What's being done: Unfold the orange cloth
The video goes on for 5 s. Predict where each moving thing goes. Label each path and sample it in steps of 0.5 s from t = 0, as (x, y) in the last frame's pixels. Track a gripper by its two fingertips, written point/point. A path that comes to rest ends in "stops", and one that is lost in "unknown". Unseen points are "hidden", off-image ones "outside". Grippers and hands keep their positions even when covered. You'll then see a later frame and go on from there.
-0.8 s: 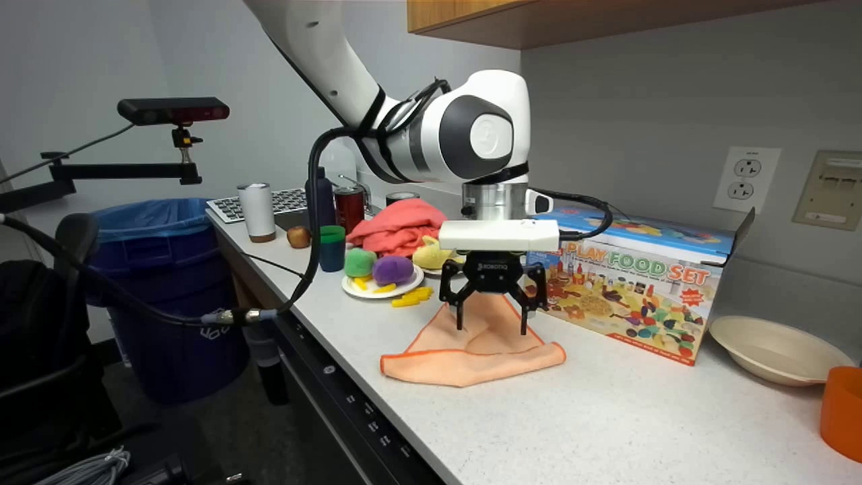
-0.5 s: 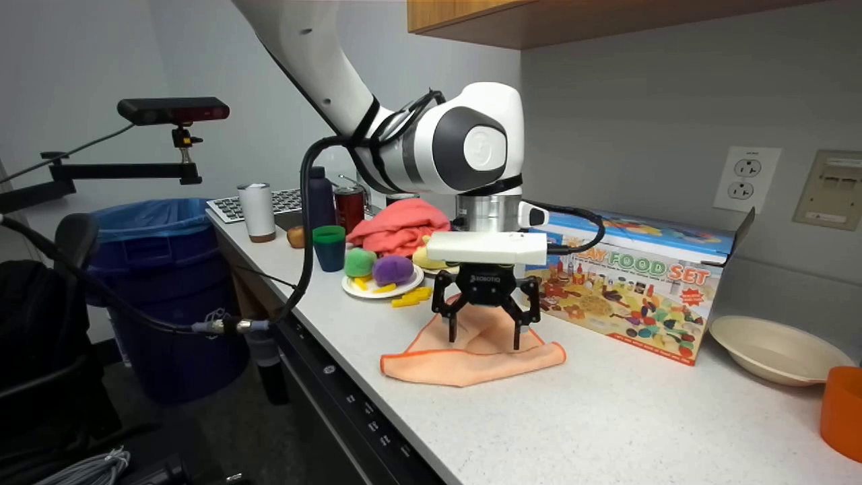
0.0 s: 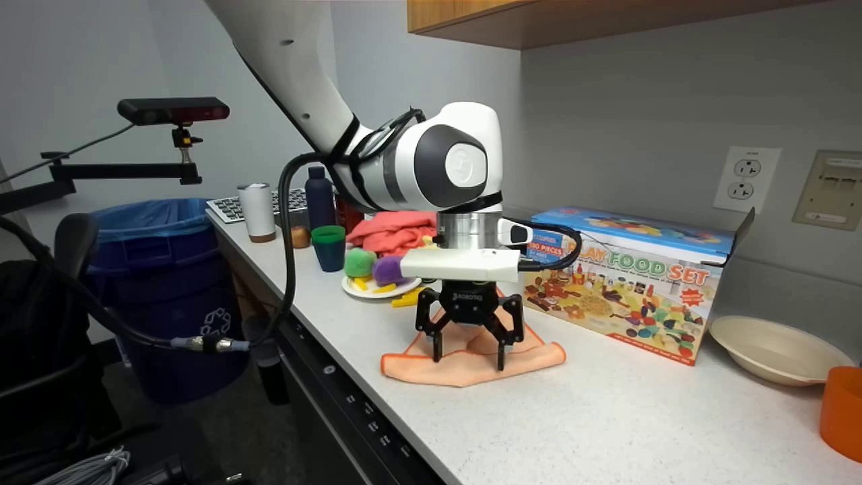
orange cloth: (474, 345) (474, 345) (476, 345) (479, 347) (482, 348) (485, 349) (485, 357) stops
gripper: (500, 367)/(441, 360) (484, 349)/(427, 347) (483, 360)/(427, 358) (507, 370)/(450, 367) (542, 391)/(485, 376) (547, 409)/(495, 383) (549, 454)/(502, 412) (519, 459)/(483, 415) (569, 410)/(519, 379) (595, 344)/(533, 324) (573, 328)/(514, 314)

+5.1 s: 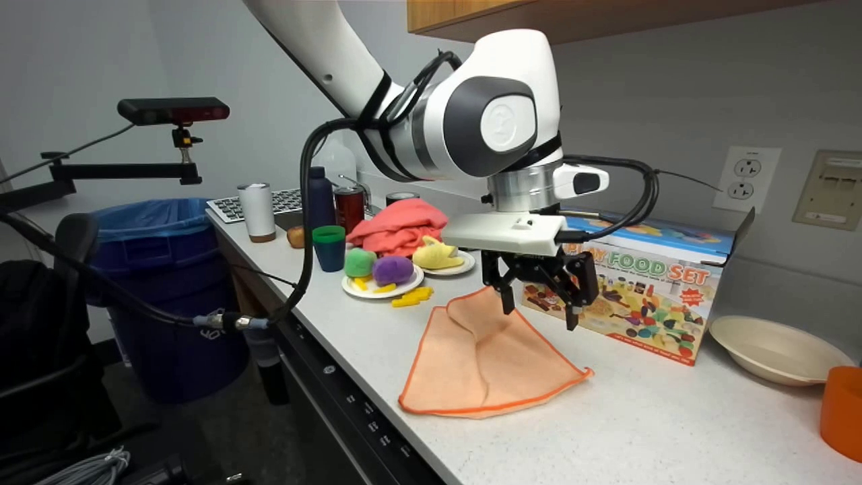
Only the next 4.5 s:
gripper: (571, 327)/(513, 313) (554, 322)/(501, 311) (549, 319)/(500, 309) (532, 318)/(489, 306) (567, 323)/(520, 314) (593, 332)/(542, 323) (565, 314)/(516, 304) (522, 282)/(476, 272) (488, 271)/(443, 260) (480, 270)/(434, 260)

